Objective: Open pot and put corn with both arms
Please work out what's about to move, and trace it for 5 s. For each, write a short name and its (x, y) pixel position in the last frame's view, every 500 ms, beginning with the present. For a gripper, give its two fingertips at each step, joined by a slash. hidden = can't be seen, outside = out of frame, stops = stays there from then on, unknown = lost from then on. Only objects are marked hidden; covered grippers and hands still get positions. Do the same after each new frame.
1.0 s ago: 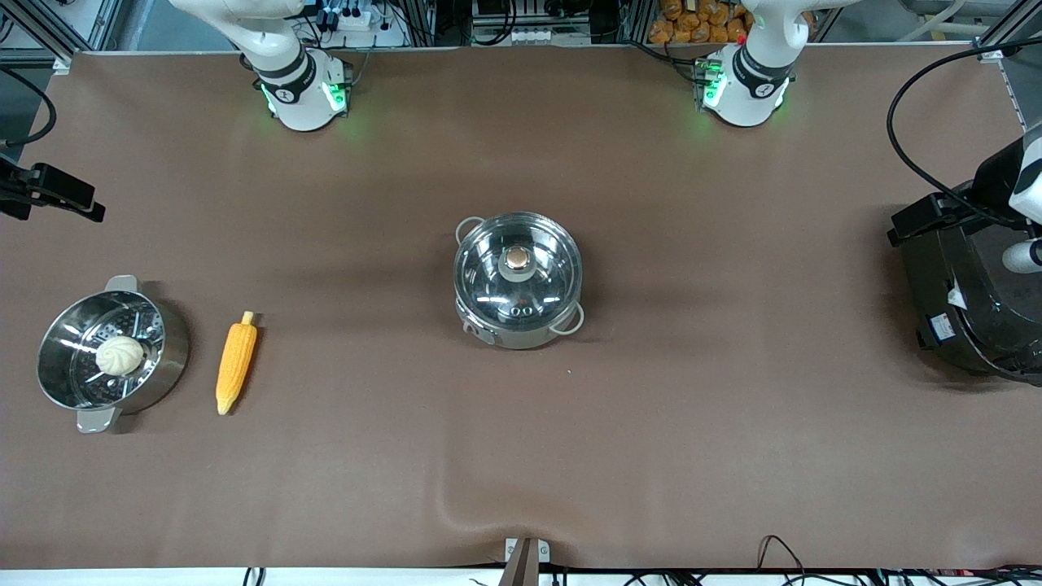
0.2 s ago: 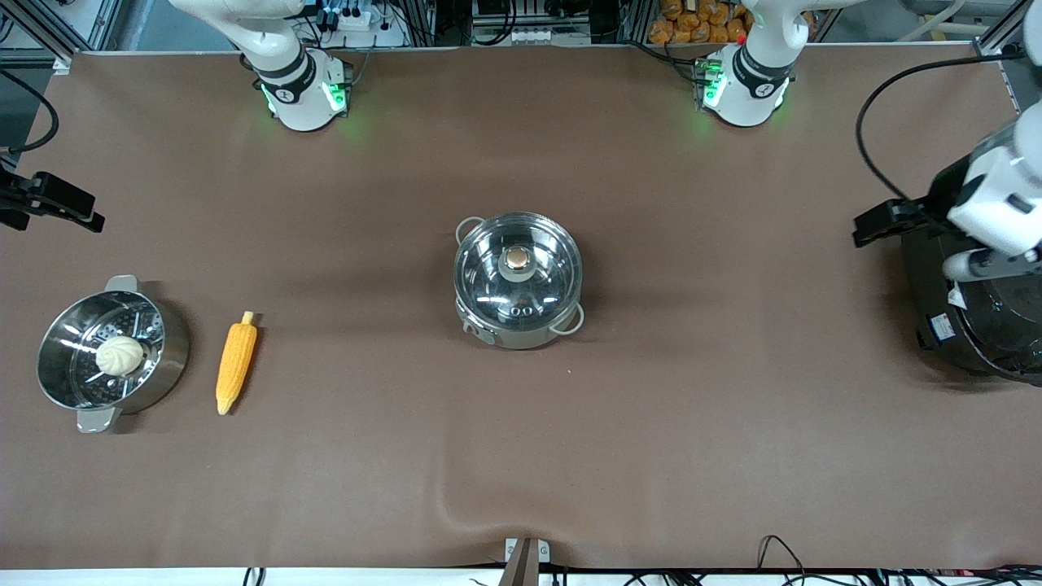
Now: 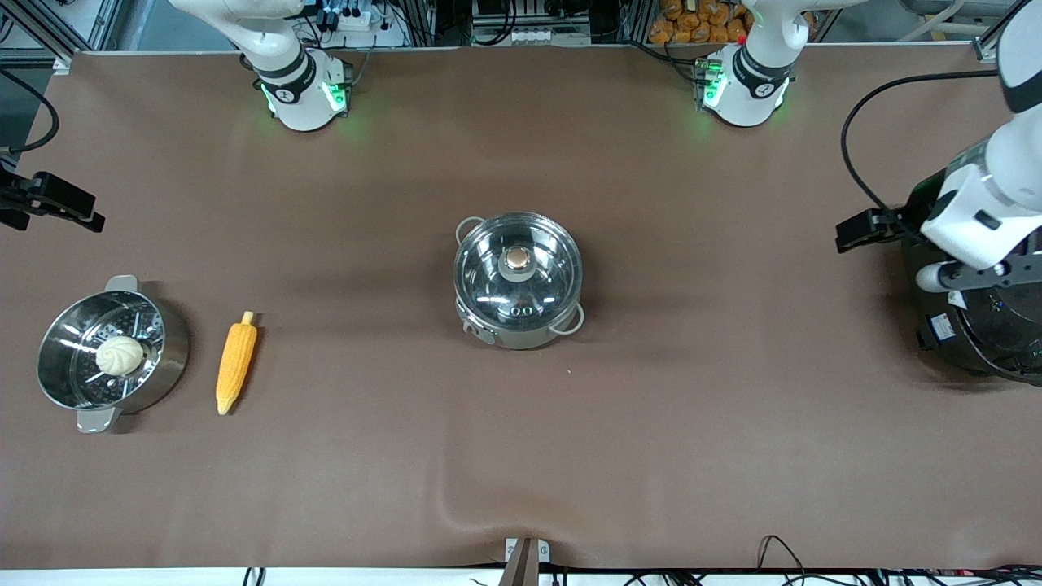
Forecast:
glass pot lid with knob: (518, 269) (518, 269) (518, 269) (518, 269) (518, 269) (518, 269) (518, 269) (519, 271) (591, 273) (675, 287) (736, 309)
robot's left gripper: (841, 247)/(906, 240) (717, 272)/(775, 254) (533, 293)/(575, 262) (491, 284)/(528, 253) (502, 278)/(538, 247) (501, 274)/(534, 246) (504, 272)/(532, 249) (507, 270)/(526, 254) (558, 253)/(582, 236) (730, 312)/(757, 297) (794, 339)/(816, 328)
robot's right gripper: (31, 224)/(100, 226) (41, 232)/(109, 234) (86, 261)/(147, 262) (134, 299)/(187, 300) (167, 337)/(214, 339) (179, 356)/(224, 358) (192, 361)/(235, 363) (206, 360)/(247, 362) (214, 359)/(253, 361) (226, 360)/(245, 361) (231, 370)/(248, 369)

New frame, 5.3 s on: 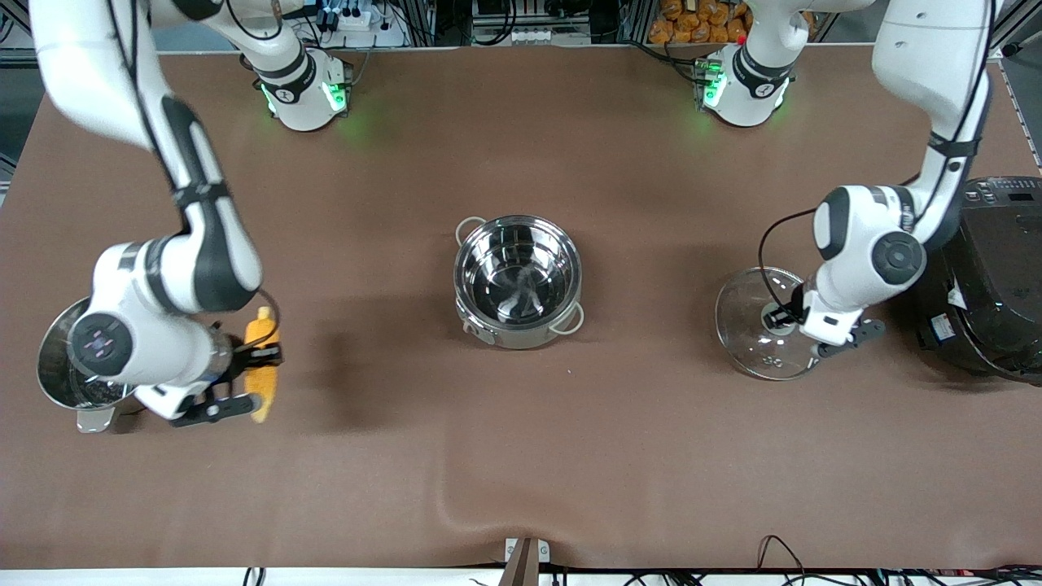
yellow corn cob: (260, 365) (361, 322) (461, 279) (501, 266) (505, 270) (507, 272) (506, 273) (507, 275) stops
robot's left gripper: (771, 323)/(792, 314) (772, 321)/(792, 312) (779, 326)/(818, 309) (858, 285)/(909, 264) (893, 241)/(954, 219) (872, 236)/(935, 218) (855, 226)/(920, 211) (859, 227)/(925, 211) (875, 226)/(942, 215) stops
robot's right gripper: (254, 365)/(274, 361) (367, 319)/(386, 308) (463, 274)/(476, 259) (509, 279)/(519, 263) (508, 282)/(518, 267) (506, 280)/(515, 265) (500, 284)/(513, 261) (494, 290)/(517, 252) (422, 318)/(459, 279) (248, 336)/(303, 304) (92, 266)/(162, 247)

